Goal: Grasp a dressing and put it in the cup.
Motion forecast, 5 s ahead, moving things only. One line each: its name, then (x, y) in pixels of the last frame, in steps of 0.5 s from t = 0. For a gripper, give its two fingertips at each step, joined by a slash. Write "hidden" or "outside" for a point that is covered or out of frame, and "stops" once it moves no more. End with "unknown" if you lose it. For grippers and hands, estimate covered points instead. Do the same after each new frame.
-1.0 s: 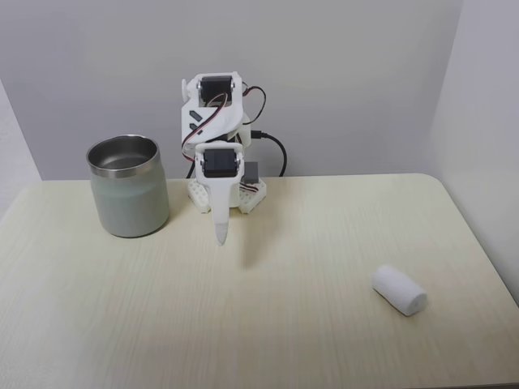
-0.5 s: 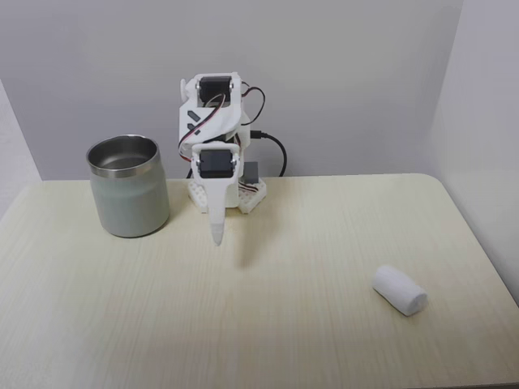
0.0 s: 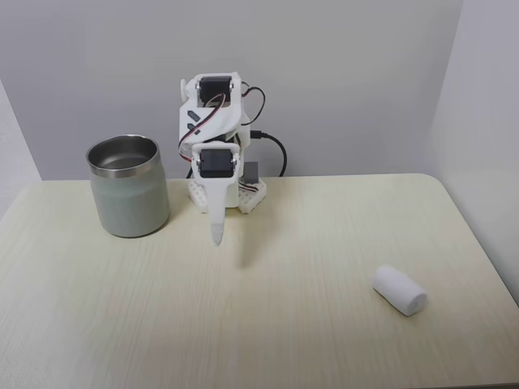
white gauze dressing roll: (399, 290) (399, 290) (399, 290) (399, 290) (399, 292) (399, 296) (403, 260) (336, 165) (178, 114) (90, 126) (91, 122)
white robot gripper: (217, 241)/(217, 245) (228, 223)/(242, 226) (278, 226)/(313, 226) (341, 264)/(385, 257) (380, 290)/(423, 281) (382, 301)/(408, 295) (389, 267)/(418, 262) (323, 171)/(355, 166) (175, 118)/(192, 126) (95, 131)/(85, 145) (97, 128)/(85, 140)

